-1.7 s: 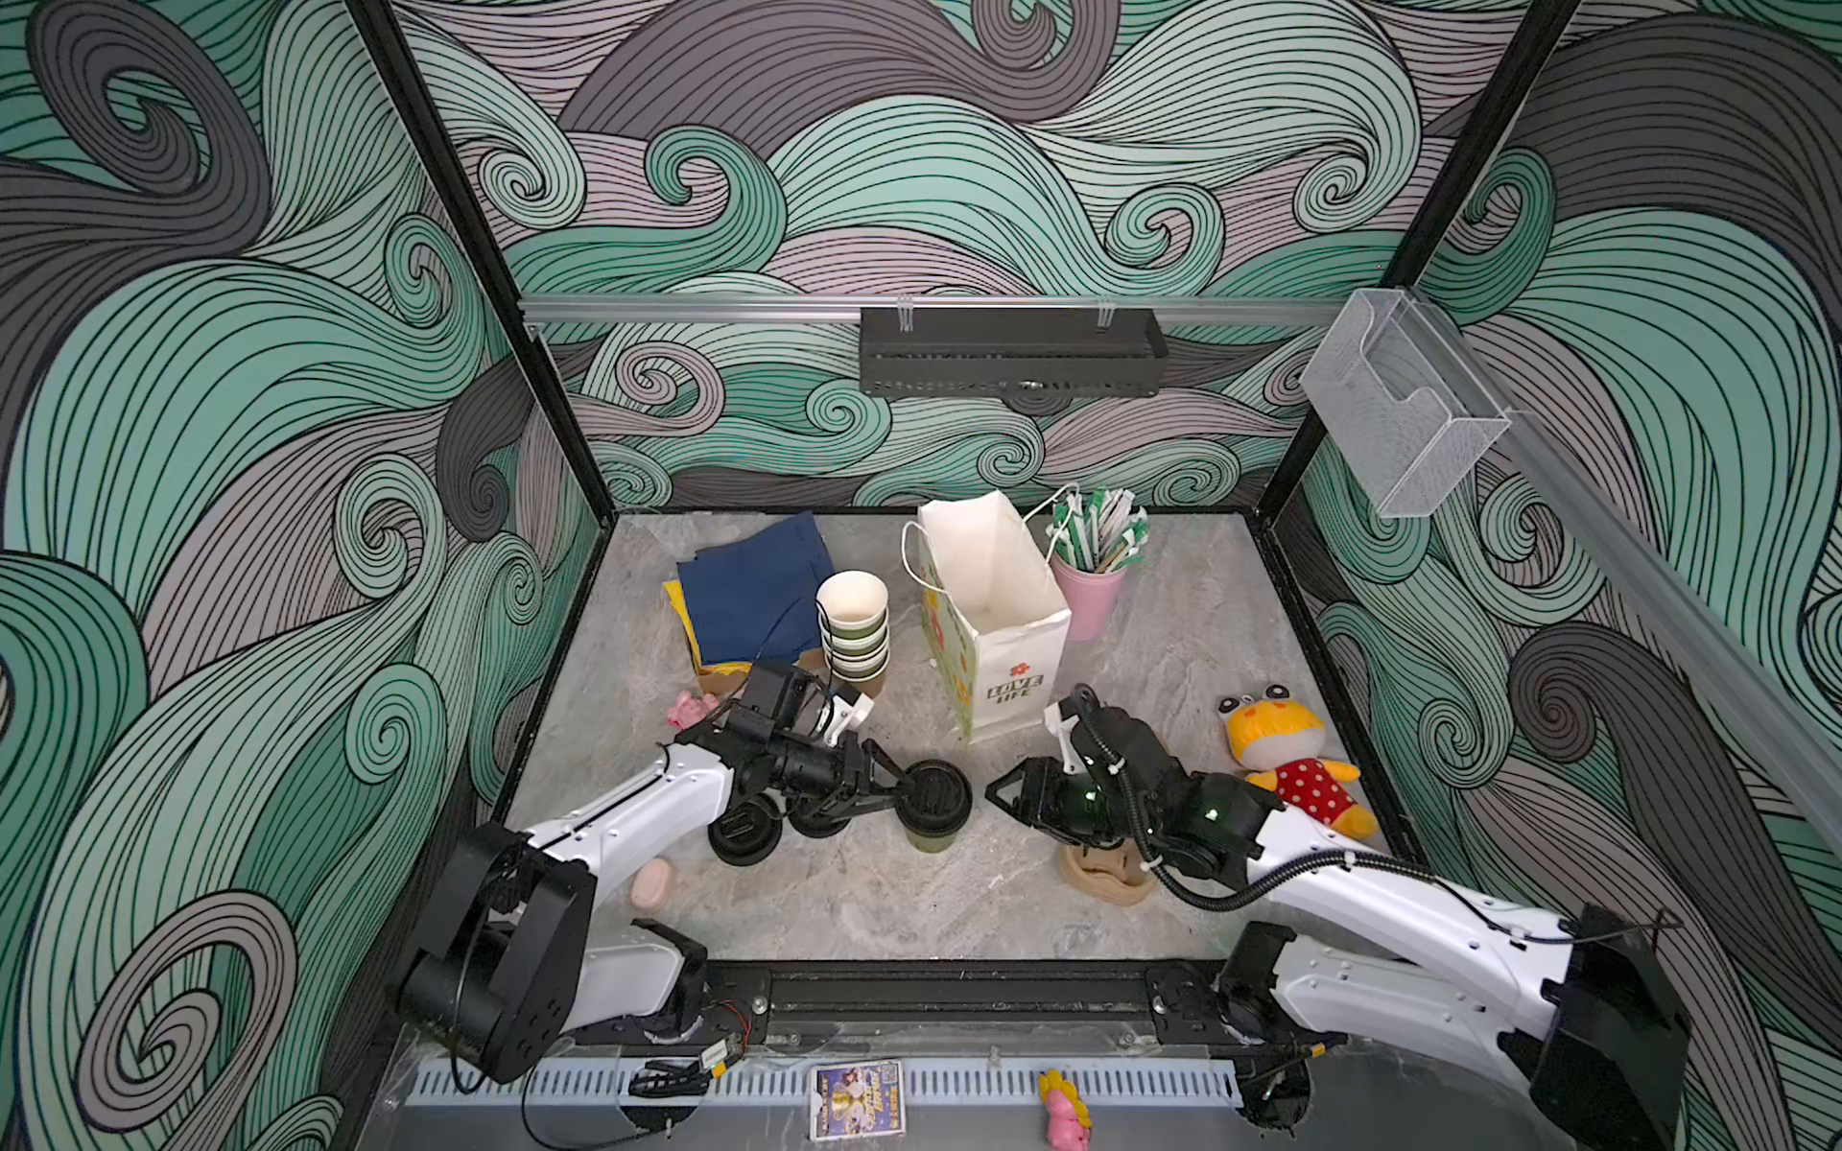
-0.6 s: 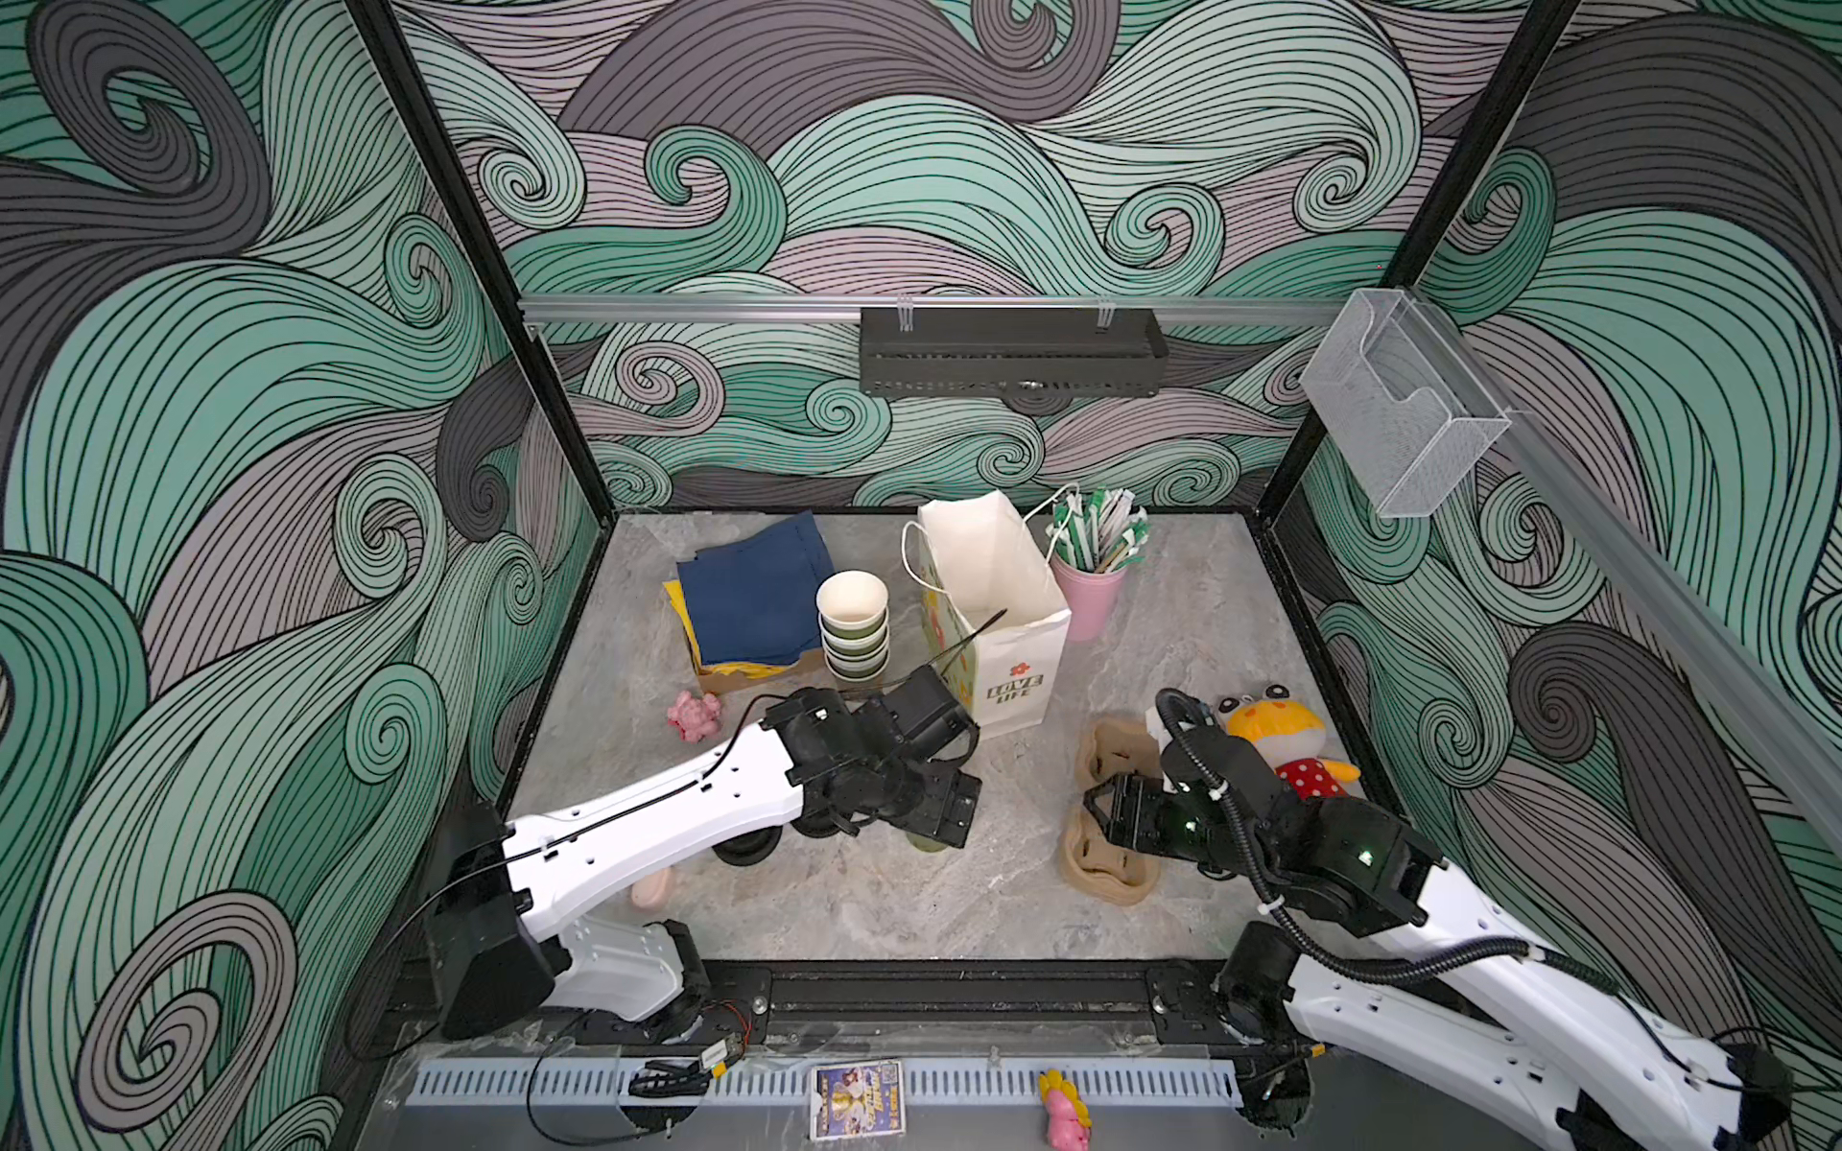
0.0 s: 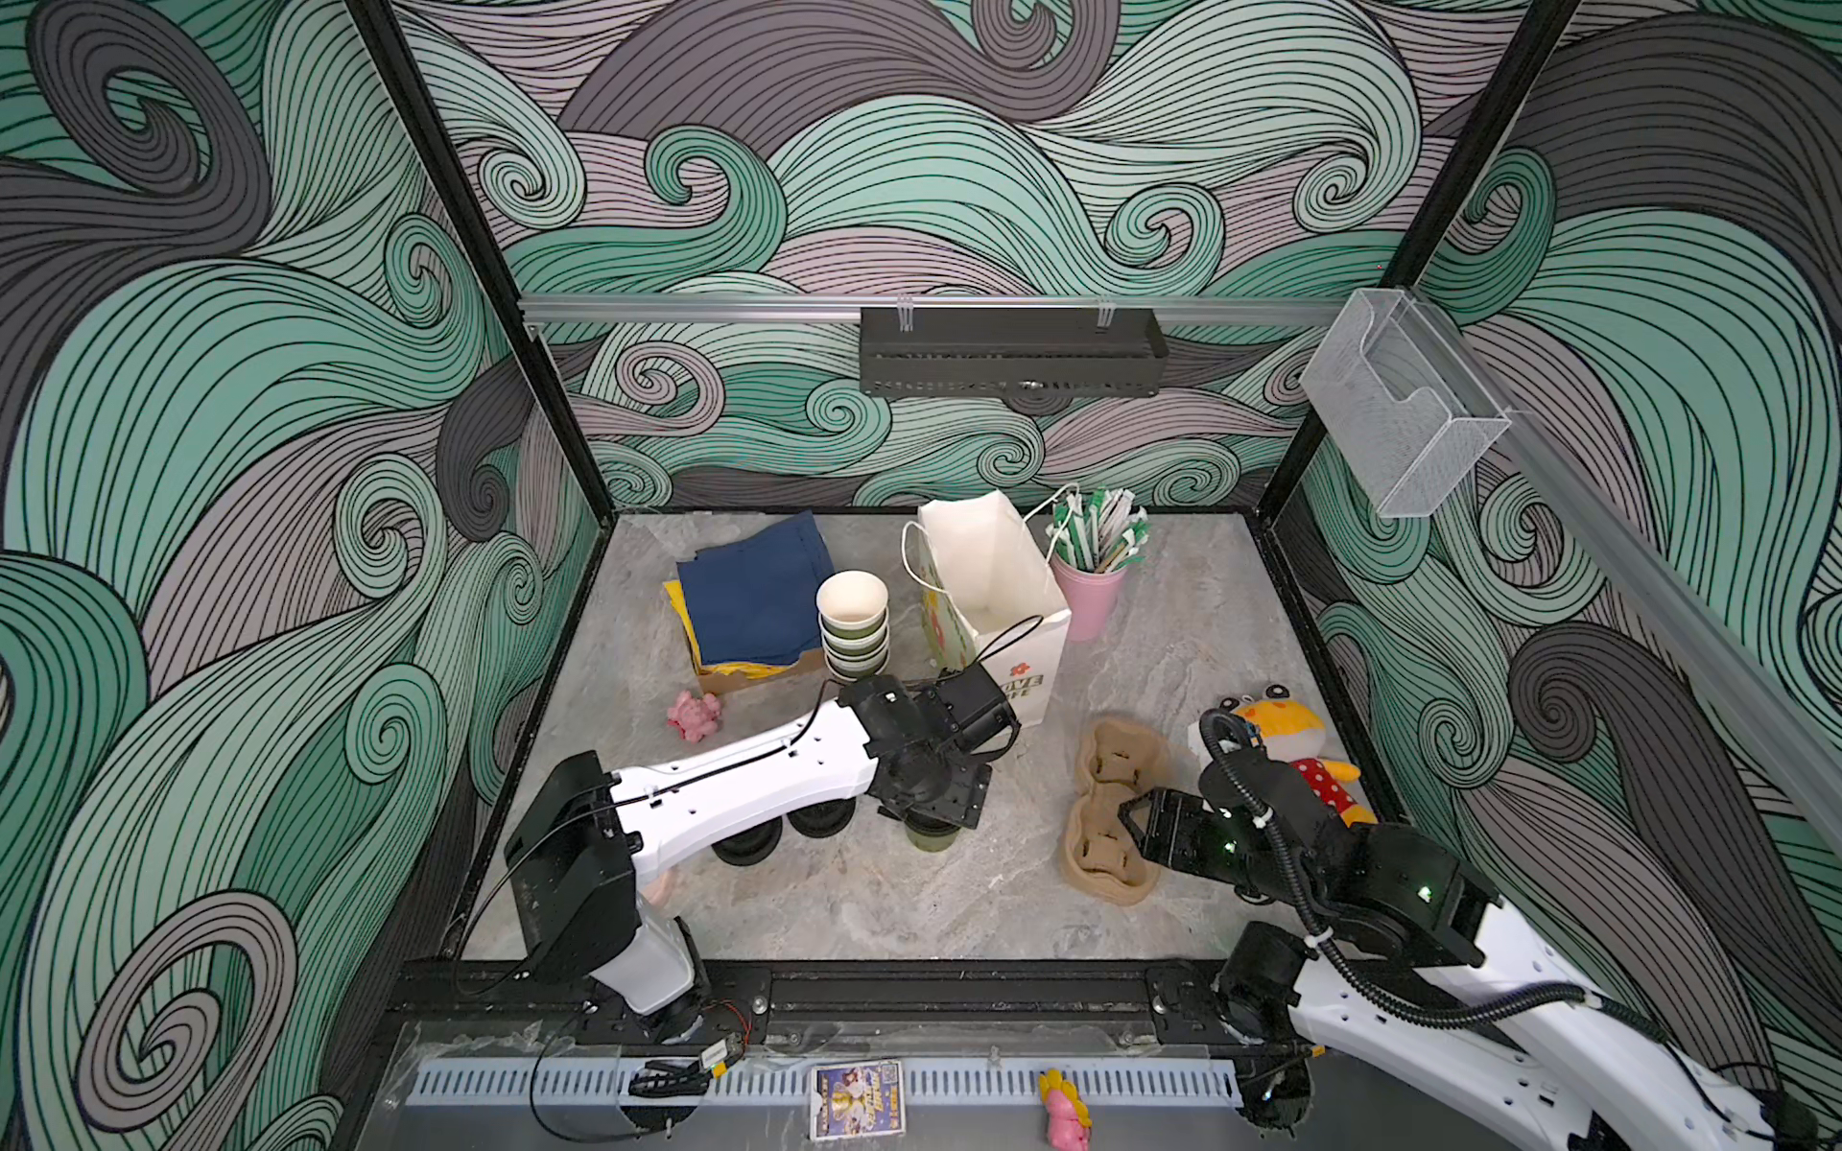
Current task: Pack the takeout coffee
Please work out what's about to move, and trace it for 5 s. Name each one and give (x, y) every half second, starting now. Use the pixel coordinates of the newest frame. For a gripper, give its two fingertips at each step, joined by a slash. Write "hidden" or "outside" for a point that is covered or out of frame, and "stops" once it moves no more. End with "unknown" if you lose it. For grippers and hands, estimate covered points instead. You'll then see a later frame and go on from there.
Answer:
green cup with black lid: (932, 806) (911, 794) (896, 786) stops
green paper cup with white interior: (852, 610) (852, 610) (852, 610) (852, 610) (852, 610) (852, 610) (852, 610) (852, 608) (851, 593) (844, 570) (856, 657)
robot's left gripper: (905, 783)/(968, 803) (892, 776)/(947, 792) (862, 765)/(926, 777) (860, 764)/(932, 777) (771, 655)/(847, 640) (791, 602)/(837, 585) (807, 595)/(838, 586) (817, 602)/(830, 598) (816, 590)/(818, 590) (798, 555)/(799, 554) (812, 656)/(813, 655)
robot's right gripper: (1120, 811)/(1167, 824) (1121, 812)/(1167, 826) (1118, 813)/(1166, 827) (1118, 813)/(1166, 827) (1112, 793)/(1162, 803) (1098, 772)/(1150, 777) (1103, 767)/(1154, 772) stops

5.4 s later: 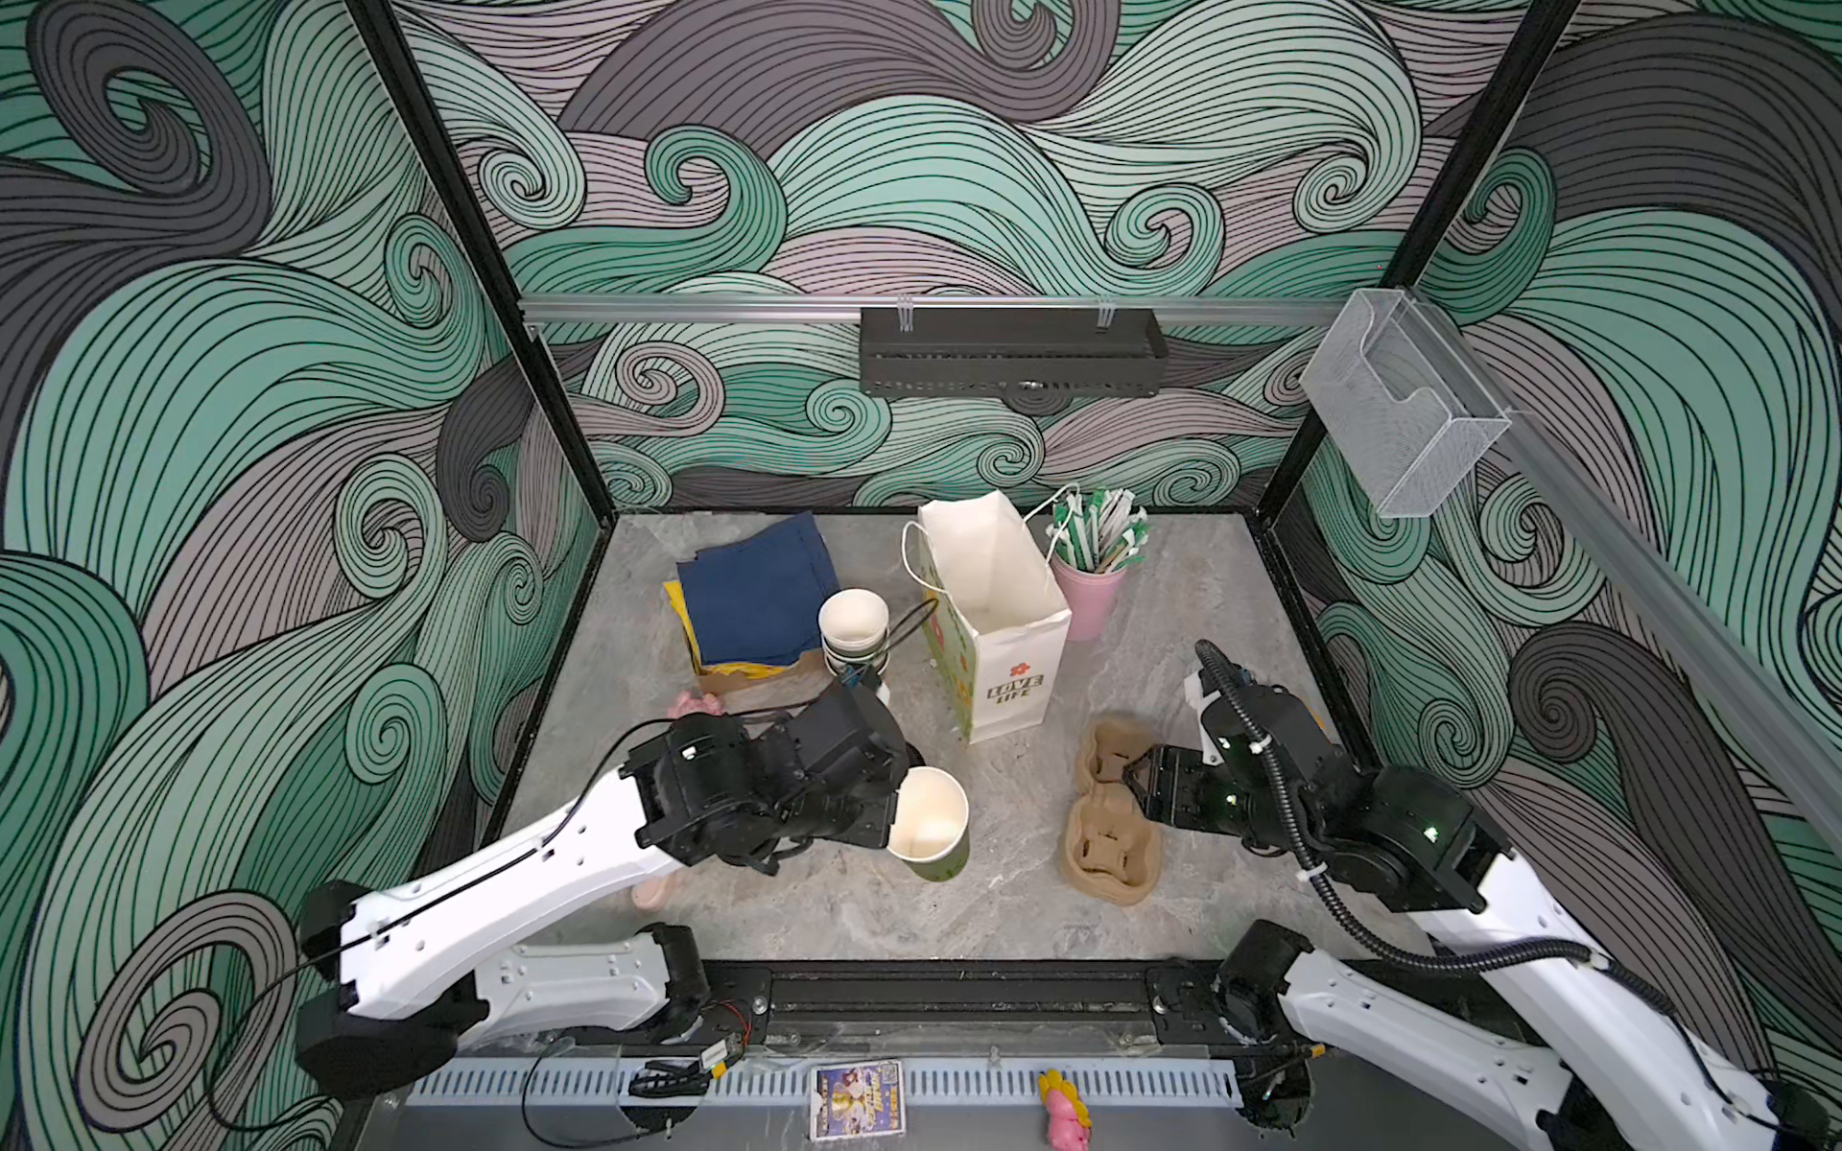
green paper cup with white interior: (930, 823) (1004, 829) stops
robot's left gripper: (882, 798)/(884, 799) (964, 799)/(966, 799) (954, 800)/(969, 806) (907, 747)/(956, 757) (742, 792)/(794, 768) (781, 806)/(830, 767) (797, 815)/(841, 775) (798, 819)/(842, 778) (801, 816)/(840, 782) (774, 790)/(818, 759) (799, 777)/(855, 768)
robot's right gripper: (1125, 773)/(1176, 781) (1168, 802)/(1221, 813) (1174, 804)/(1227, 816) (1167, 800)/(1222, 810) stops

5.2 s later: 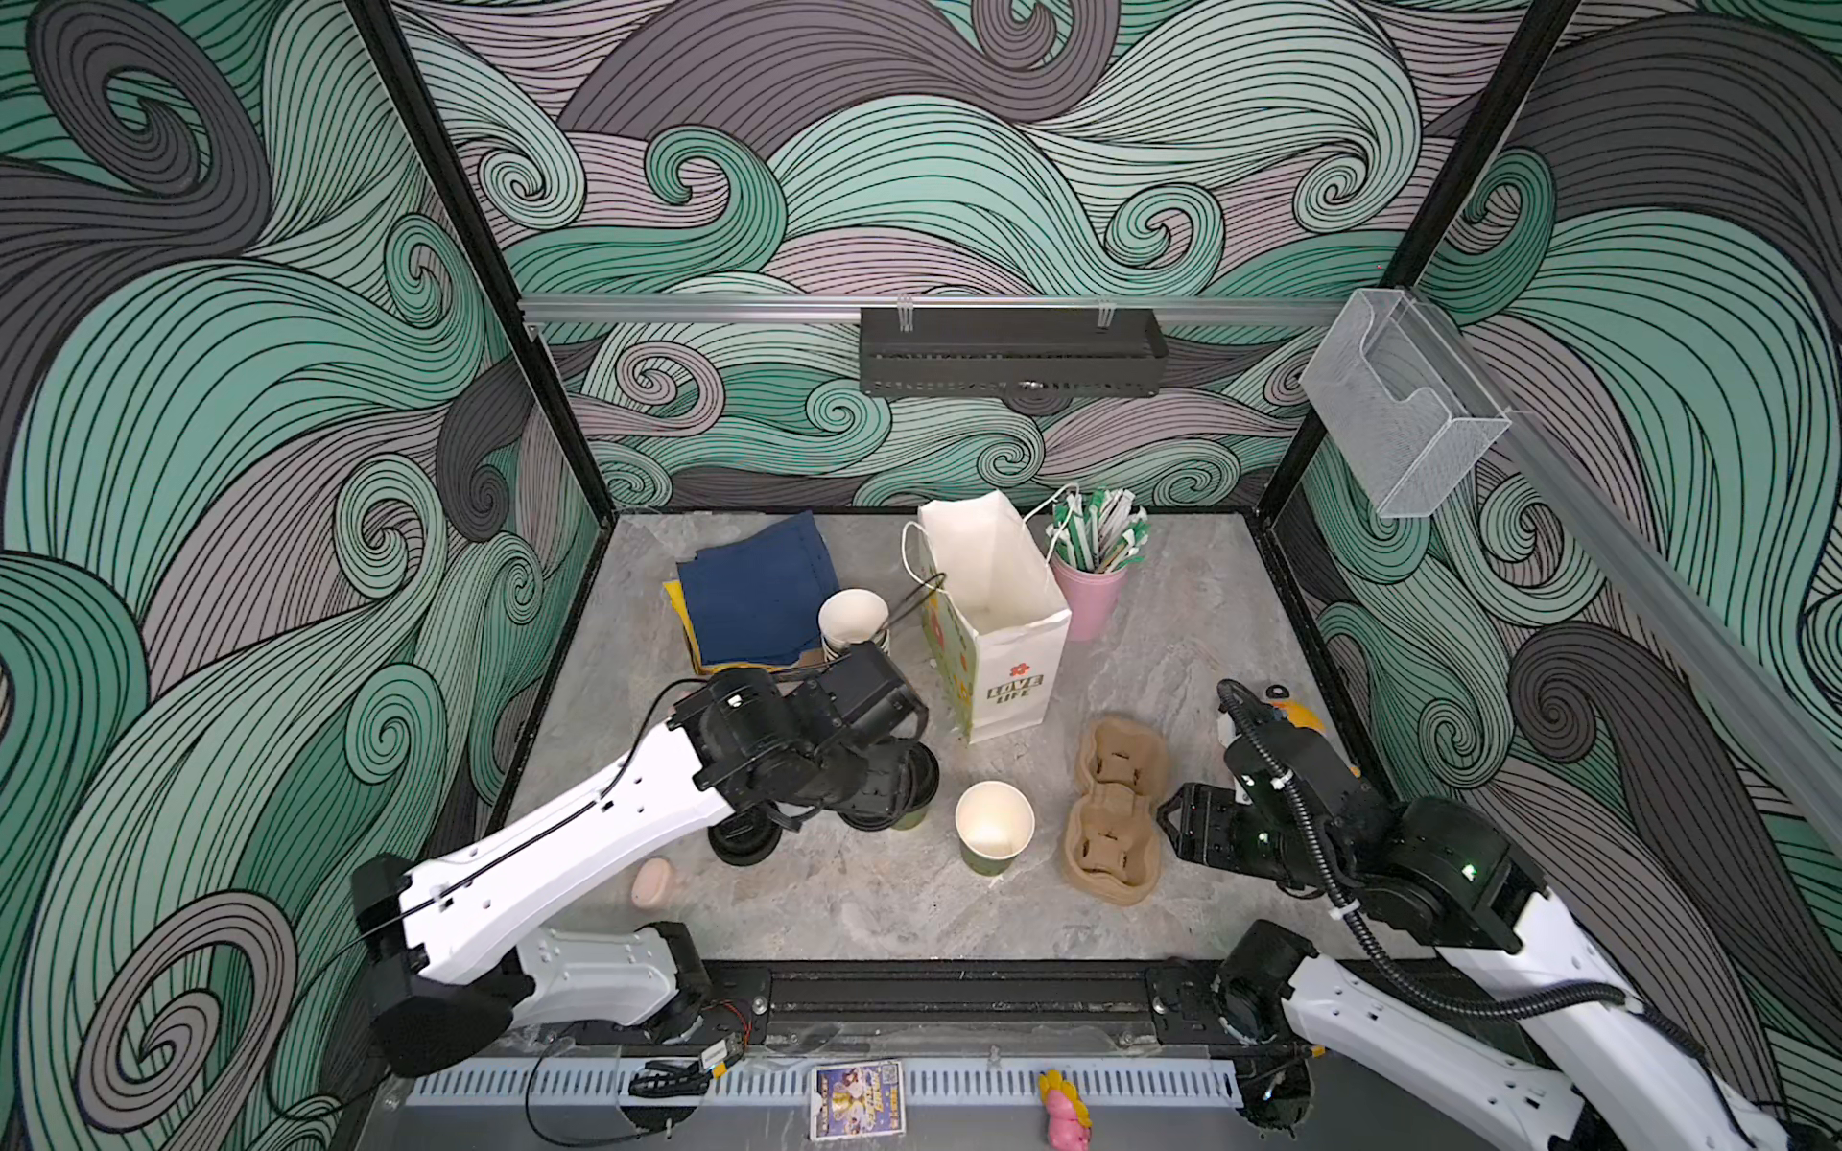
black plastic lid: (872, 794) (967, 817) (991, 816) stops
robot's left gripper: (841, 780)/(899, 786) (952, 799)/(1003, 828) (970, 792)/(1018, 821) (969, 799)/(1018, 825) (973, 799)/(1023, 823) (970, 801)/(1020, 824) (970, 800)/(1020, 823) (966, 798)/(1016, 819) (973, 804)/(1023, 825) stops
robot's right gripper: (1159, 815)/(1214, 826) (1205, 818)/(1262, 836) (1210, 813)/(1266, 832) (1211, 814)/(1267, 833) (1210, 814)/(1266, 833) (1211, 817)/(1267, 835) (1212, 818)/(1268, 837) (1212, 819)/(1267, 837) (1211, 819)/(1267, 837) (1210, 819)/(1266, 838) (1186, 825)/(1240, 844)

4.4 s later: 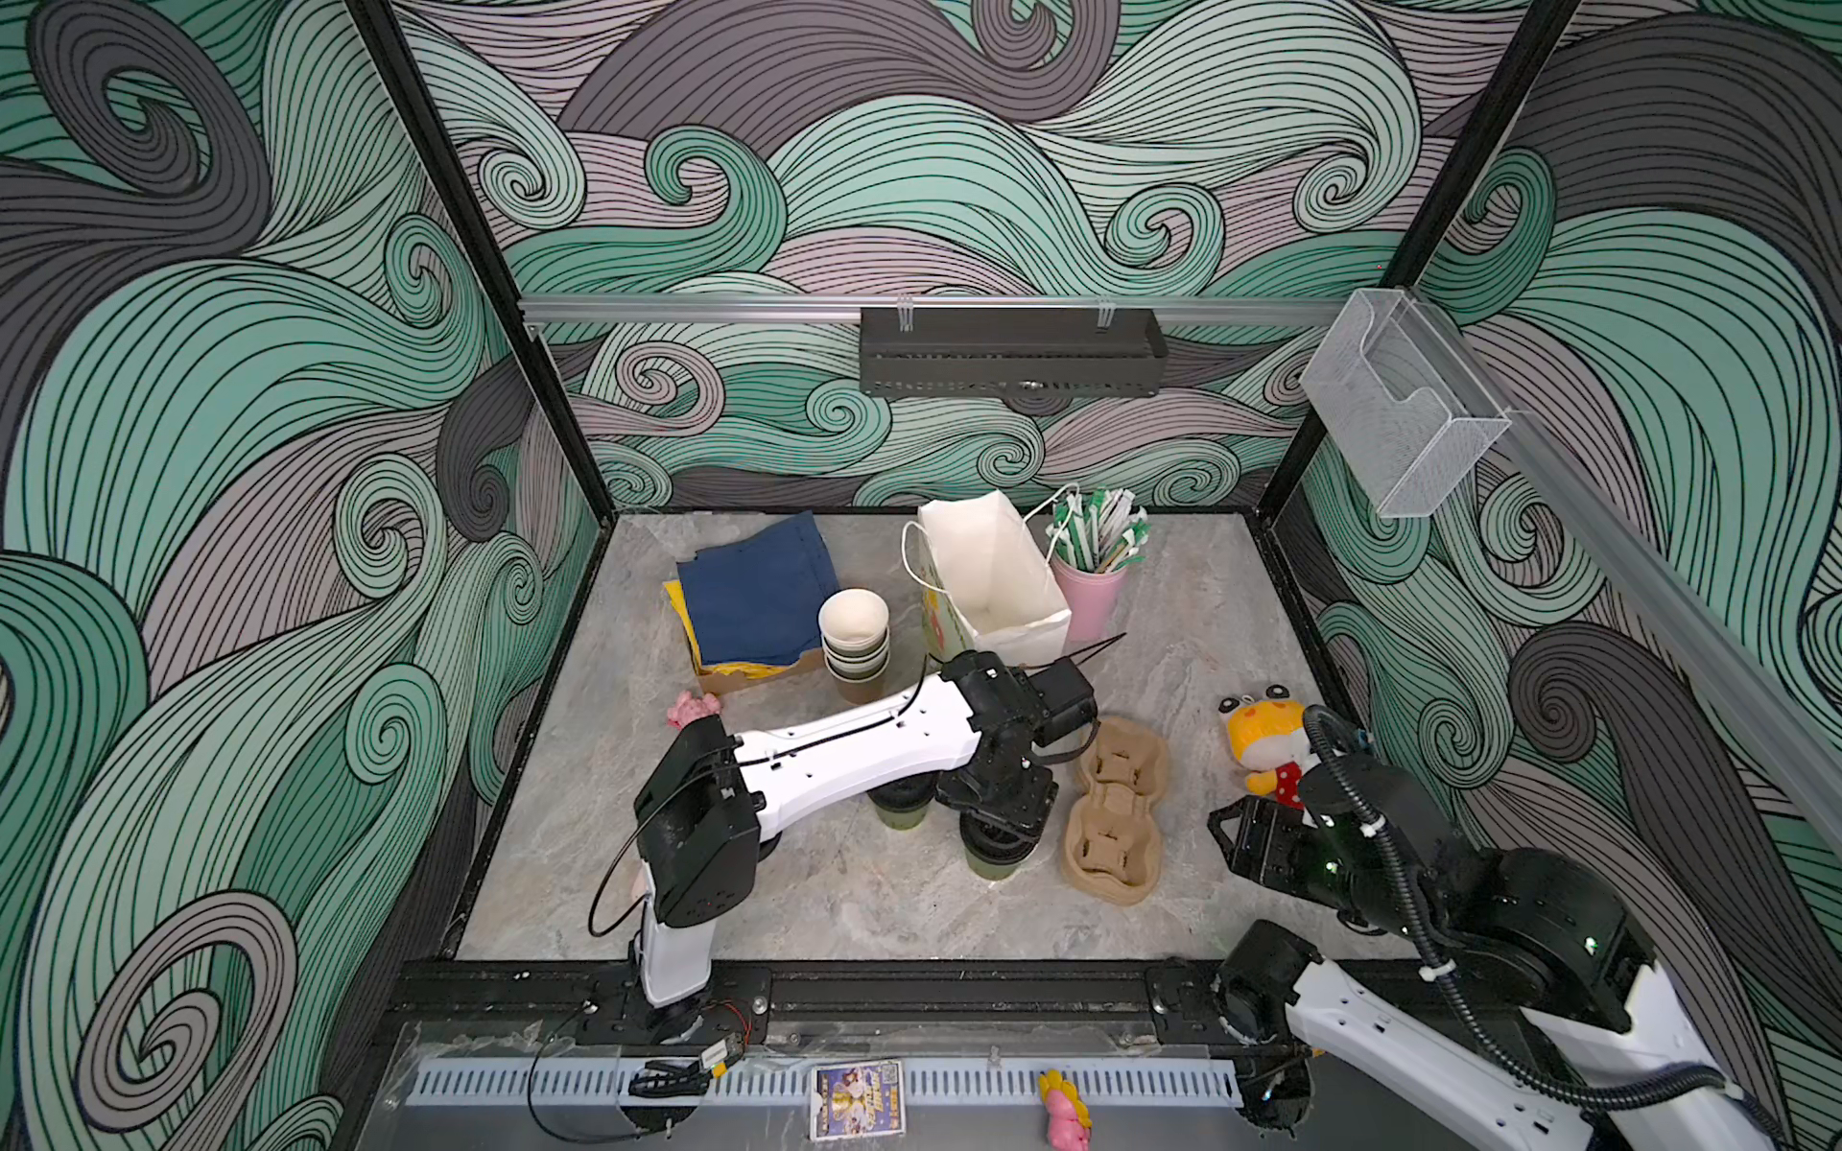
robot's left gripper: (972, 810)/(1027, 834) (971, 810)/(1025, 835) (962, 803)/(1012, 833) (962, 800)/(1008, 831) (959, 794)/(1015, 832) (967, 790)/(1024, 827) (967, 786)/(1018, 815) (954, 787)/(1004, 811) (942, 777)/(979, 785) (940, 792)/(972, 796) (944, 795)/(968, 799)
robot's right gripper: (1210, 819)/(1266, 838) (1201, 821)/(1257, 839) (1159, 831)/(1210, 850) (1154, 832)/(1205, 852) (1123, 832)/(1170, 853) (1119, 829)/(1166, 851) (1116, 831)/(1163, 852) (1109, 832)/(1156, 852) (1072, 831)/(1108, 848) (1015, 818)/(1043, 830) (1001, 818)/(1024, 828)

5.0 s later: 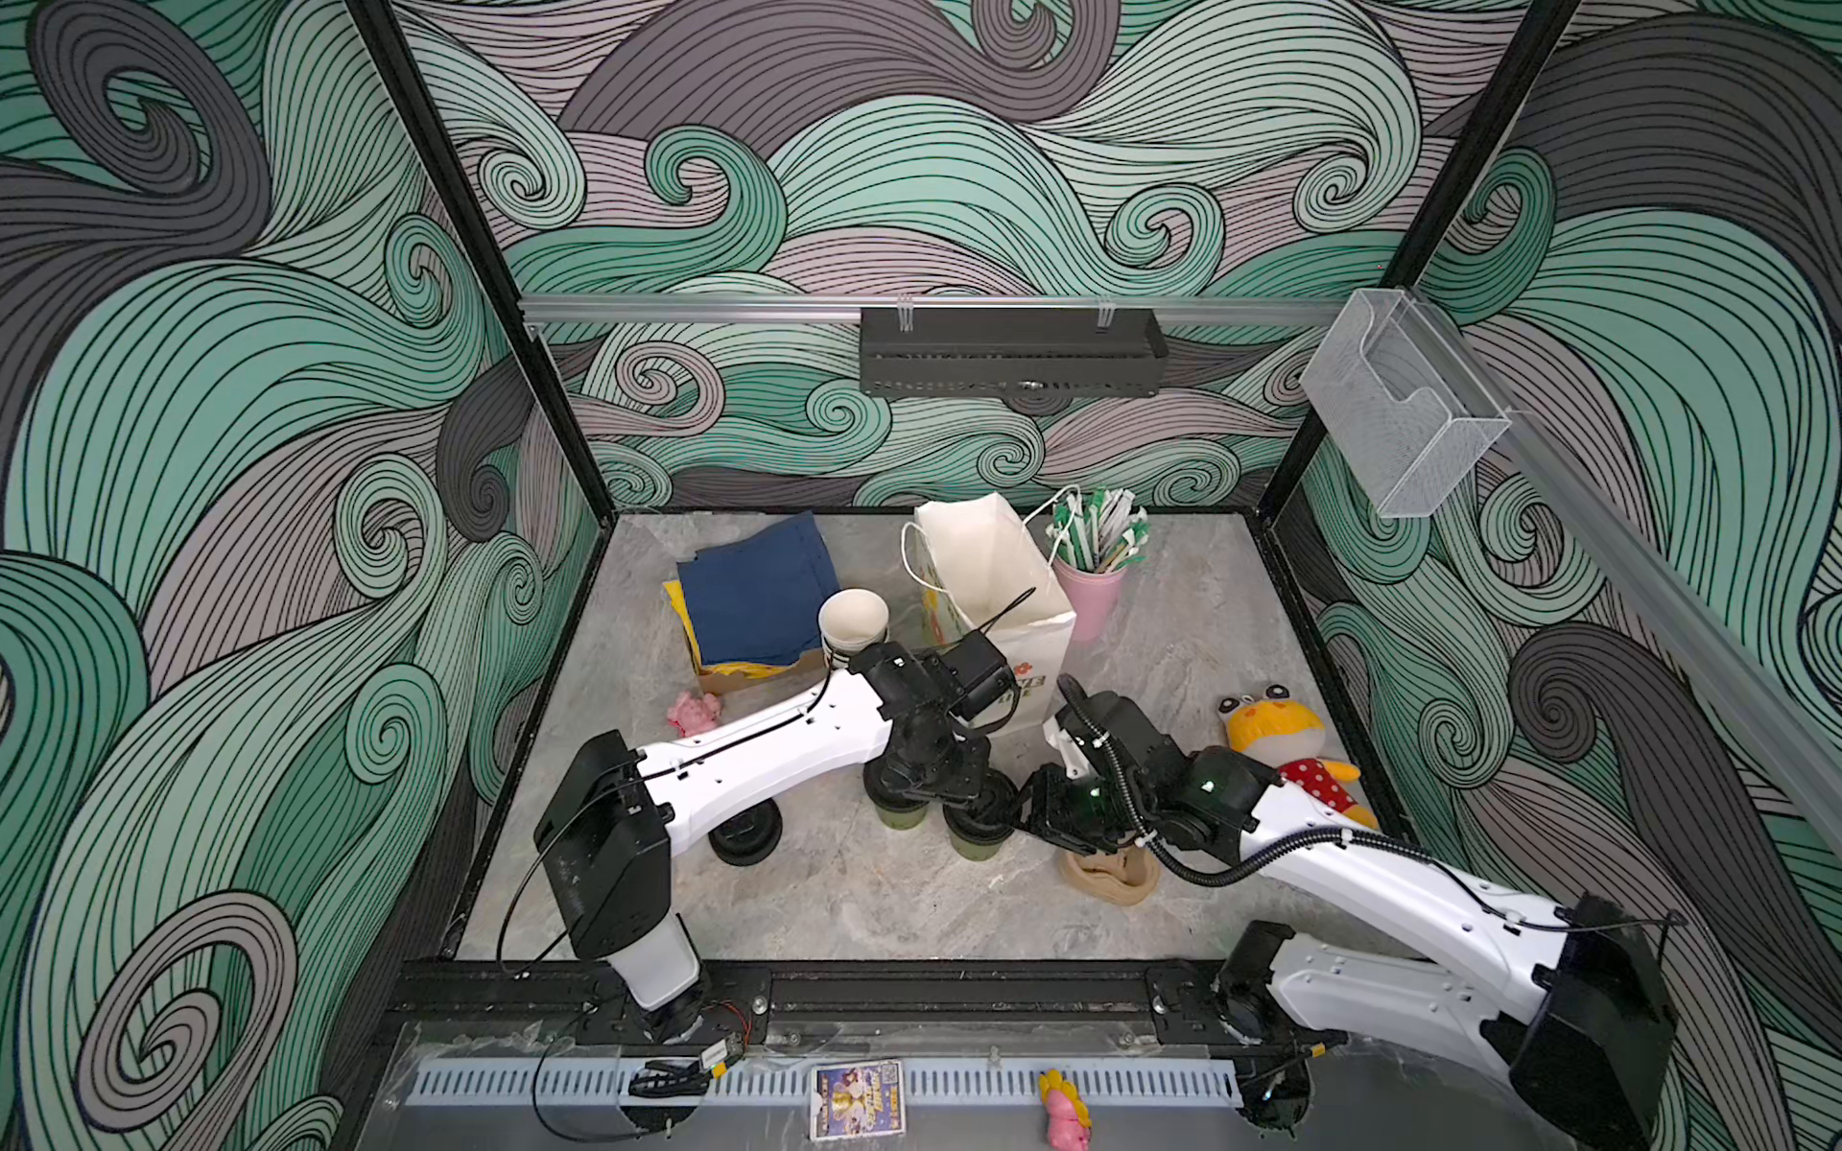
robot's right gripper: (1001, 819)/(1024, 828) (1001, 818)/(1021, 827) (1003, 817)/(1028, 827) (1030, 806)/(1058, 817) (1019, 802)/(1043, 810) (1018, 802)/(1033, 806) (1022, 802)/(1044, 810) (1032, 793)/(1044, 799) (1025, 800)/(1034, 804) (1025, 801)/(1032, 804) (1039, 794)/(1066, 804)

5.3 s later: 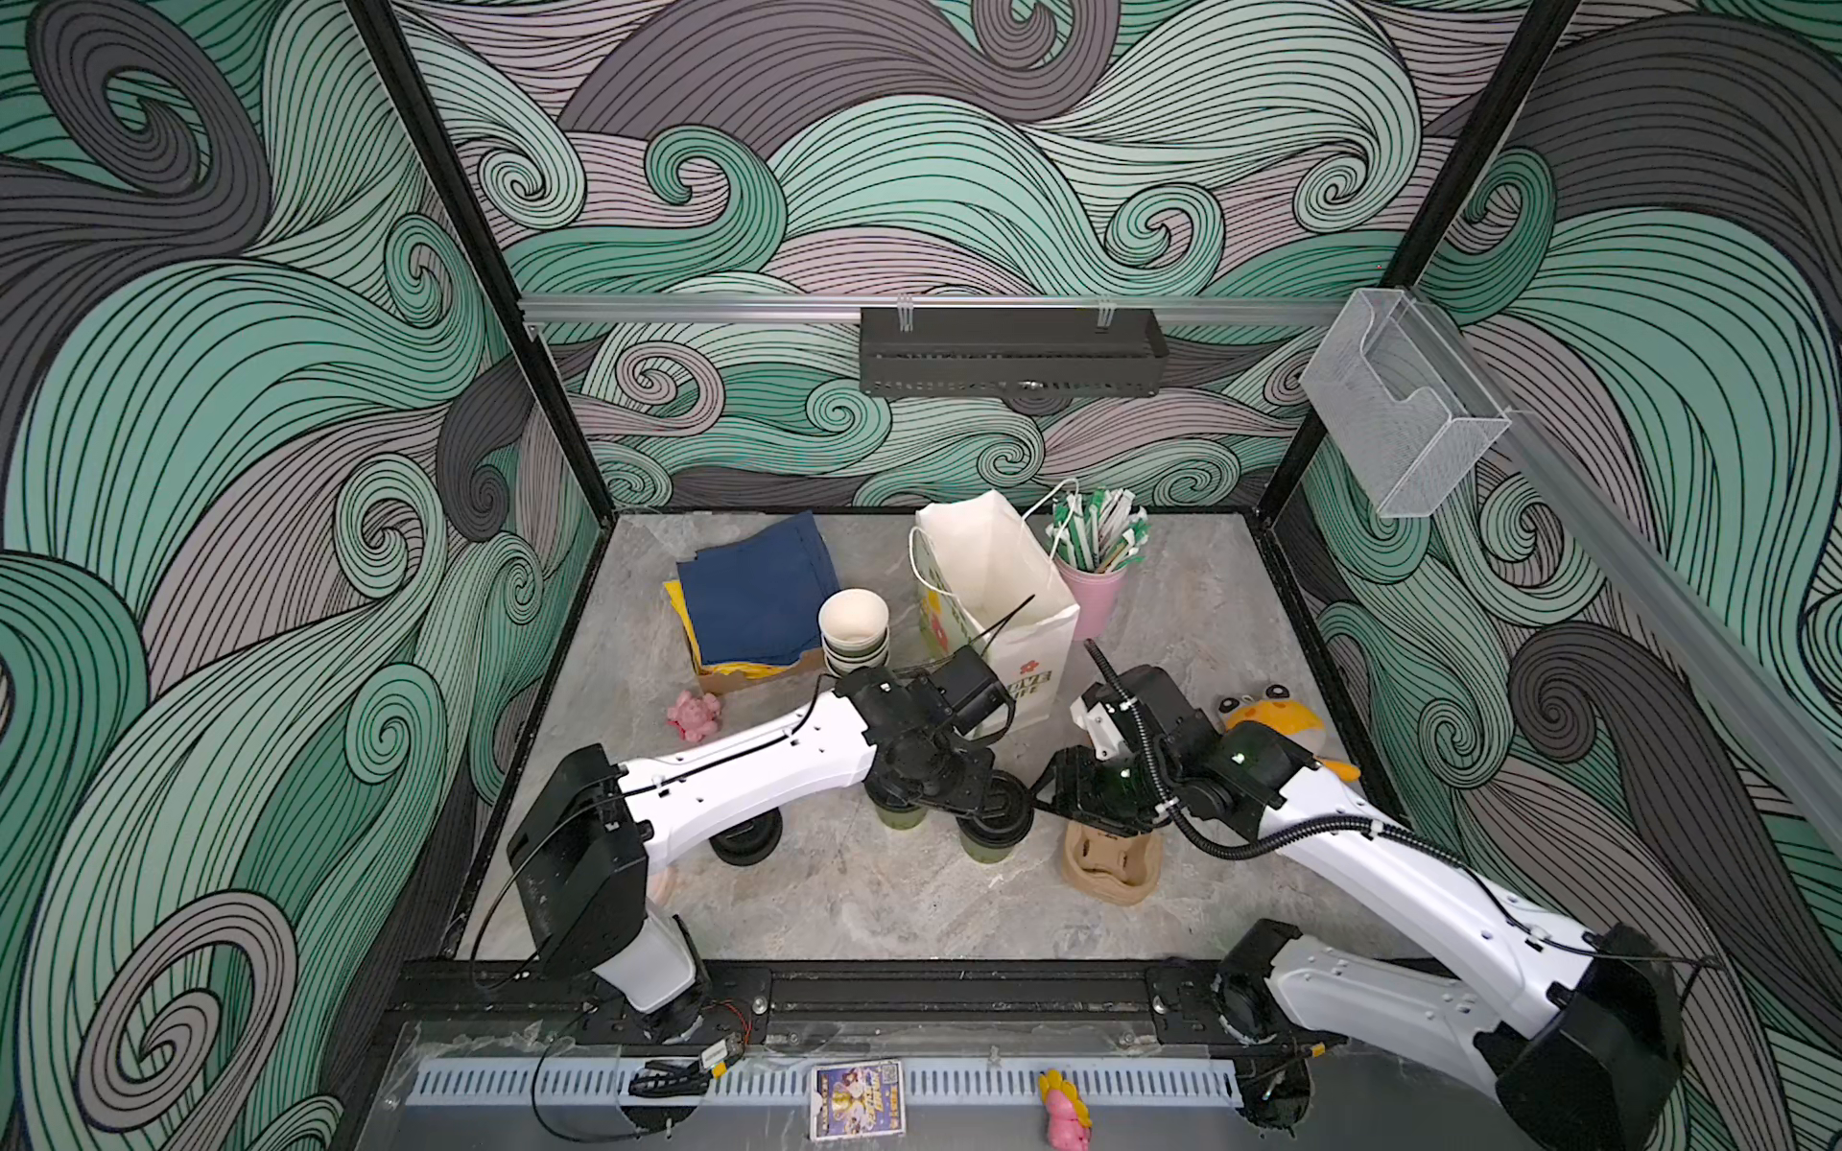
robot's right gripper: (1028, 800)/(1064, 812) (1020, 800)/(1062, 814) (1022, 803)/(1063, 816) (1017, 803)/(1057, 816) (1010, 805)/(1046, 817) (1010, 808)/(1045, 819) (1010, 810)/(1043, 822) (1026, 825)/(1058, 838) stops

